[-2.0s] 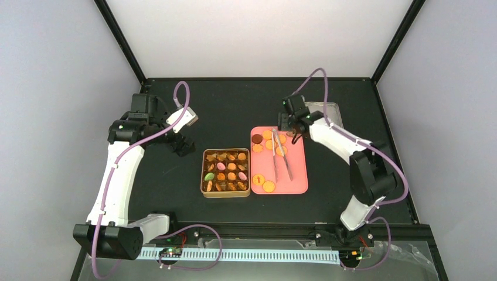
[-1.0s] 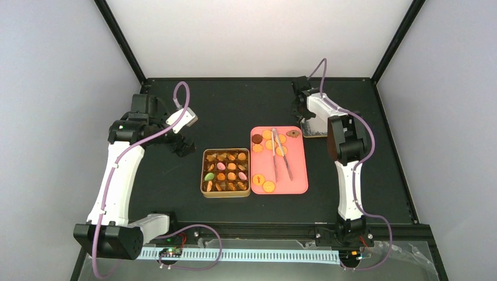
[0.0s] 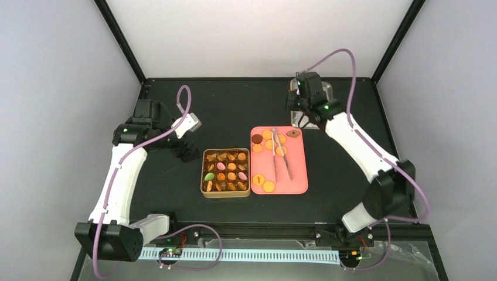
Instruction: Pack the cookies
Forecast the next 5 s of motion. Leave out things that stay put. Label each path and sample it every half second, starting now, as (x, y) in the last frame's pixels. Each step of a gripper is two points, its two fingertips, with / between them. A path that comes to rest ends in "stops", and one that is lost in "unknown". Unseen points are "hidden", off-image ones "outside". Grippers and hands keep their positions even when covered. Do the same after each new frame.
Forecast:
yellow bear-print tin lid: (312, 105) (257, 112) (229, 112) (222, 119) (222, 120) (225, 121) (228, 122) (225, 141) (224, 157) (225, 161) (220, 164)
left gripper: (185, 161)/(199, 155) (210, 148)/(216, 140) (218, 134)/(213, 121) (215, 133)/(210, 123) (213, 129)/(211, 127) (212, 131)/(210, 129) (211, 133)/(210, 130) (207, 151)/(206, 148) (204, 162)/(204, 160) (208, 158)/(208, 157) (209, 160)/(209, 158)
right gripper: (292, 109)/(290, 106) (253, 115)/(255, 113) (241, 116)/(243, 113) (235, 122)/(237, 120) (237, 122)/(238, 119) (244, 120)/(246, 118) (251, 119)/(253, 116) (250, 134)/(251, 131) (250, 152)/(251, 149) (252, 164)/(254, 159) (250, 166)/(251, 158)

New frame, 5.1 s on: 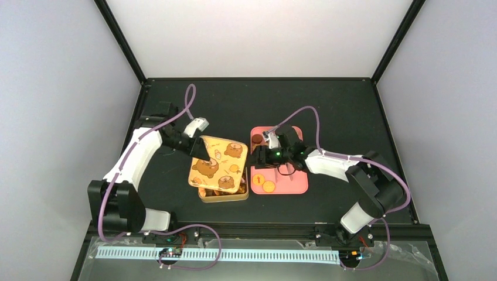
yellow bear-print tin lid: (218, 165) (219, 168) (217, 172) (214, 173) (214, 173) (213, 173) (212, 173) (212, 173) (214, 173) (219, 173) (222, 174)
left gripper: (209, 161)/(209, 159) (208, 171)/(209, 168) (205, 172)/(206, 170) (204, 174)/(205, 171) (205, 176)/(206, 173) (207, 177)/(209, 174) (201, 175)/(206, 172) (183, 174)/(191, 171) (181, 180)/(187, 176) (188, 176)/(194, 173) (192, 174)/(198, 171)
right gripper: (249, 165)/(250, 157) (242, 161)/(244, 154) (239, 163)/(241, 155) (234, 163)/(237, 156) (231, 166)/(234, 160) (231, 166)/(233, 163) (231, 167)/(233, 164) (231, 168)/(232, 165) (231, 168)/(233, 165) (234, 169)/(236, 166) (238, 170)/(239, 168)

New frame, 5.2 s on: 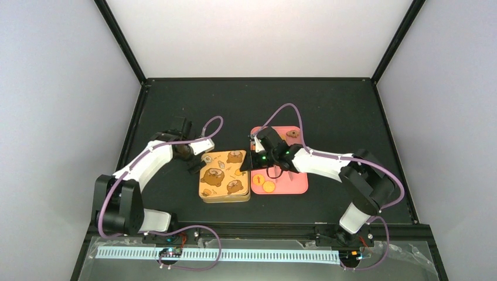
left gripper: (194, 173)/(200, 170) (191, 175)/(197, 172) (196, 175)/(201, 172) (198, 175)/(203, 172) (200, 175)/(205, 172) (200, 175)/(205, 172) (193, 171)/(199, 167) (205, 176)/(210, 173) (210, 177)/(215, 173) stops
right gripper: (240, 171)/(241, 168) (241, 171)/(242, 168) (248, 172)/(249, 168) (247, 171)/(248, 168) (244, 172)/(245, 170) (248, 182)/(248, 180) (245, 179)/(246, 177) (243, 174)/(244, 172) (241, 166)/(242, 163) (243, 157)/(243, 155) (245, 149)/(245, 146)

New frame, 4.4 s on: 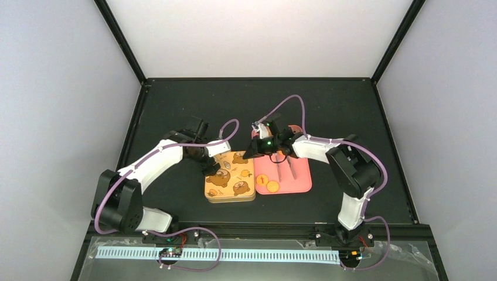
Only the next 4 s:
left gripper: (210, 176)/(215, 173) (211, 176)/(216, 173) (211, 177)/(216, 174) (200, 168)/(210, 162) (185, 158)/(198, 155) (180, 154)/(195, 155) (172, 149)/(196, 153) (164, 134)/(200, 140) (164, 134)/(200, 140)
right gripper: (242, 159)/(243, 157) (245, 148)/(245, 144) (244, 160)/(245, 158) (247, 153)/(248, 150) (283, 140)/(285, 129) (324, 139)/(361, 146) (340, 140)/(374, 152) (326, 140)/(363, 141) (325, 139)/(363, 140)

